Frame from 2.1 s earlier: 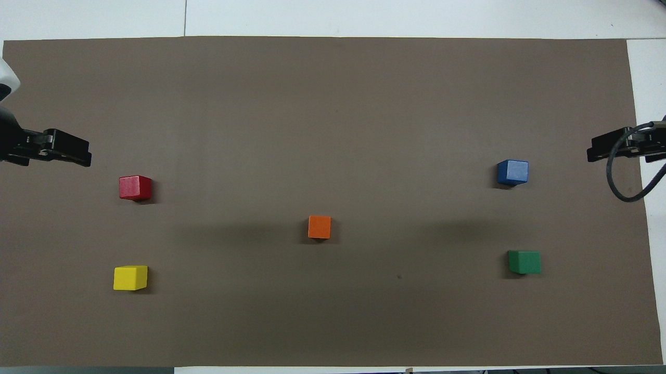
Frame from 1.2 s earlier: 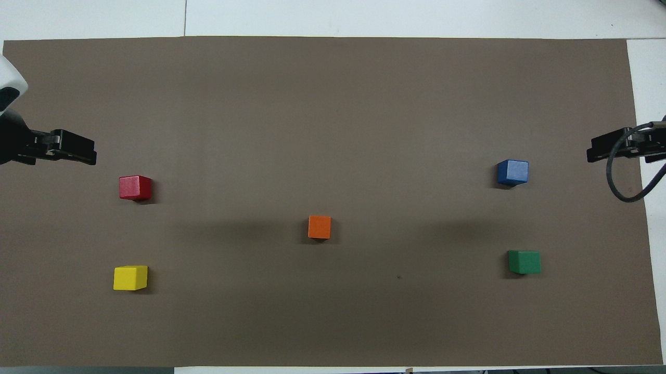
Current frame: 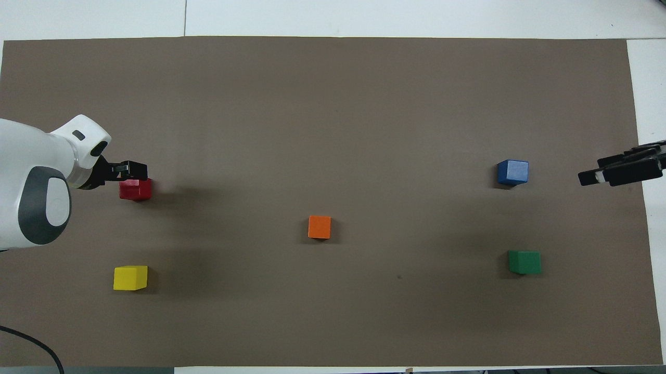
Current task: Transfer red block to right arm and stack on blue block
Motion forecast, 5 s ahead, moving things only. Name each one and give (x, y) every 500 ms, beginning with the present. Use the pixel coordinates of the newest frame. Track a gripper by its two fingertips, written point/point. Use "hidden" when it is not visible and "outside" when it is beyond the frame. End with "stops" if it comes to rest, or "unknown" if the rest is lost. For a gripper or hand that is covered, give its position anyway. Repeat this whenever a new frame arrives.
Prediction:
red block: (135, 188) (135, 188) (136, 188) (151, 189) (196, 192) (298, 177) (322, 178) (331, 184) (332, 186) (338, 184) (354, 179)
robot's left gripper: (139, 172)/(99, 176) (147, 181)/(109, 185) (148, 187)/(126, 191) (160, 179)/(142, 193) (221, 173)/(211, 199) (307, 160)/(308, 189) (328, 156)/(336, 183) (339, 167)/(345, 194) (337, 165)/(345, 195) (296, 155)/(307, 207) (188, 172)/(189, 222)
robot's right gripper: (601, 165)/(581, 178) (520, 185)/(521, 188) (456, 193)/(474, 184) (399, 194)/(418, 182) (360, 189)/(384, 172) (310, 191)/(335, 173) (313, 189)/(337, 170) (312, 183)/(325, 171) (311, 183)/(324, 171) (311, 180)/(323, 167) (336, 176)/(342, 157)

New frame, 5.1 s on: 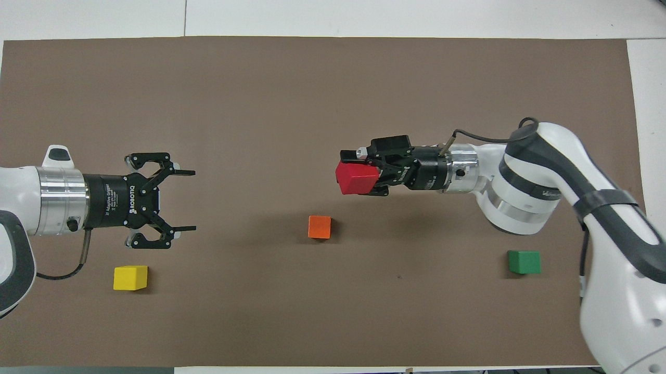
red block: (357, 178) (461, 177) (541, 175) (557, 159) (541, 158) (535, 160) (529, 161) (526, 162) (523, 164) stops
robot's left gripper: (182, 175)/(179, 225) (120, 173)/(92, 215) (89, 177)/(37, 198) (77, 170)/(18, 181) (98, 183)/(39, 187) (95, 167)/(37, 165) (92, 166)/(35, 164) (78, 161)/(19, 161) (74, 173)/(14, 173) (72, 174)/(11, 174) (79, 173)/(18, 171)
robot's right gripper: (355, 174)/(358, 154) (443, 180)/(432, 162) (552, 170)/(525, 165) (560, 152)/(532, 151) (551, 154)/(527, 153) (541, 155)/(518, 153) (535, 155)/(512, 154) (532, 160)/(509, 158) stops

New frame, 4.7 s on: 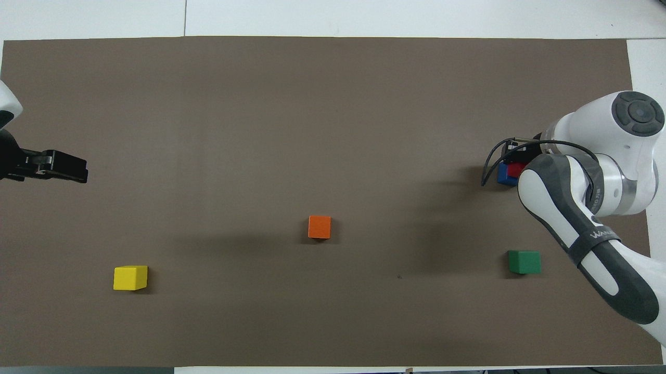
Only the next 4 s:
robot's right gripper: (530, 164)/(507, 159) (530, 164)/(507, 160) (537, 165)/(503, 159) (546, 160)/(508, 152) (583, 137)/(537, 131) (636, 161)/(580, 162) (642, 163)/(585, 165) stops

